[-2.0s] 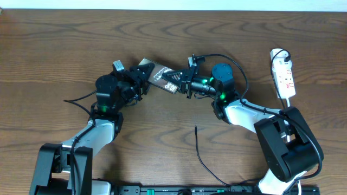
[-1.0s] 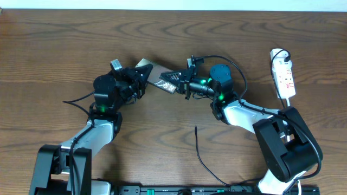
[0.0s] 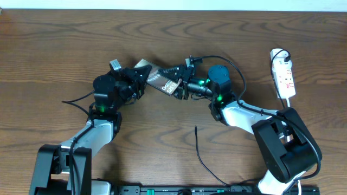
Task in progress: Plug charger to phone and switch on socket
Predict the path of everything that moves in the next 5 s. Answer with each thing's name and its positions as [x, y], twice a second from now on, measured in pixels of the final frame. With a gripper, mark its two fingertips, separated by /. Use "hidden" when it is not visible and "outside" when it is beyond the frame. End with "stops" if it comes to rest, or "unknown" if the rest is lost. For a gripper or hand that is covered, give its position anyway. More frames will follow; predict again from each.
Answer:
Galaxy smartphone: [156, 77] [149, 72] [132, 83] [125, 96] [125, 96] [125, 96] [123, 96] [118, 95] stops
robot's left gripper: [150, 67]/[150, 66] [140, 61]/[140, 60] [128, 71]/[128, 70] [125, 82]/[125, 82] [125, 82]/[125, 82] [125, 83]/[125, 83] [124, 82]/[124, 82] [116, 82]/[116, 82] stops
robot's right gripper: [159, 71]/[160, 83] [163, 68]/[165, 83] [179, 69]/[182, 75] [179, 77]/[178, 74] [168, 78]/[177, 85] [191, 86]/[213, 94] [185, 104]/[211, 108] [184, 123]/[209, 127] [178, 133]/[203, 135] [178, 134]/[203, 137] [180, 132]/[203, 137]

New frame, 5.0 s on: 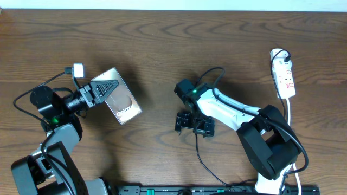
robot's right gripper: [180, 132]/[203, 137] [183, 134]/[203, 136] [181, 134]/[204, 136] [185, 134]/[207, 136] [187, 133]/[204, 134] [190, 133]/[202, 134] [191, 133]/[200, 134] [193, 134]/[199, 134] [194, 134]/[197, 134] stops

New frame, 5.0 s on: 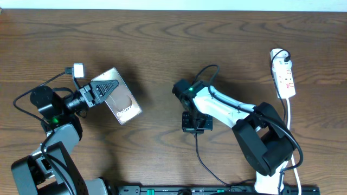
black charger cable: [239, 183] [244, 173] [239, 166] [235, 163] [233, 161] [232, 160] [230, 159] [229, 158] stops
robot's right gripper: [196, 134]/[196, 134] [172, 125]/[172, 125] [162, 114]/[162, 114] [154, 119]/[154, 119] [149, 123]/[149, 123] [149, 123]/[149, 123] [140, 128]/[140, 128] [139, 127]/[139, 127] [137, 128]/[137, 128] stops

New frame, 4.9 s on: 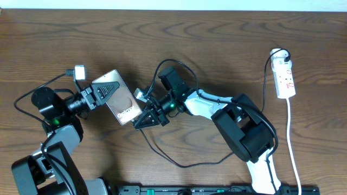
robot's right gripper: [135, 127]/[135, 127] [135, 126]/[135, 126] [135, 126]/[135, 126] [135, 126]/[135, 126] [135, 126]/[135, 126] [136, 126]/[136, 126] [136, 125]/[136, 125] [135, 124]/[135, 124] [134, 122]/[134, 122] [133, 121]/[133, 121] [133, 118]/[133, 118]

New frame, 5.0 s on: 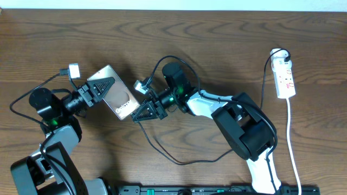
Galaxy smartphone: [114, 92] [114, 90] [114, 90] [114, 92] [114, 94] [112, 95] [109, 97] [110, 103] [110, 112] [110, 118] [111, 120]
robot's left gripper: [113, 80]/[113, 80] [113, 80]/[113, 80] [113, 80]/[113, 80] [117, 85]/[117, 85] [117, 85]/[117, 85] [107, 84]/[107, 84] [106, 84]/[106, 84] [105, 91]/[105, 91] [103, 106]/[103, 105] [103, 113]/[103, 111] [102, 116]/[103, 112]
robot's right gripper: [133, 118]/[133, 118] [135, 114]/[135, 113] [135, 114]/[135, 112] [135, 116]/[132, 105] [136, 115]/[133, 104] [147, 93]/[149, 86] [159, 81]/[175, 78] [172, 62]/[195, 55] [171, 69]/[193, 63] stops

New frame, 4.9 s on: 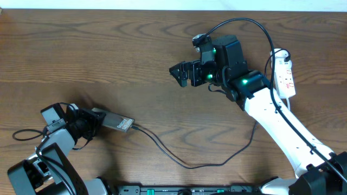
robot's left gripper: [102, 116]/[103, 113] [101, 117]/[103, 109] [101, 117]/[103, 108] [101, 119]/[104, 109] [102, 122]/[105, 111] [101, 124]/[104, 114] [102, 126]/[105, 116] [103, 128]/[105, 117] [106, 129]/[108, 119] [98, 126]/[105, 110] [102, 97]/[120, 85]

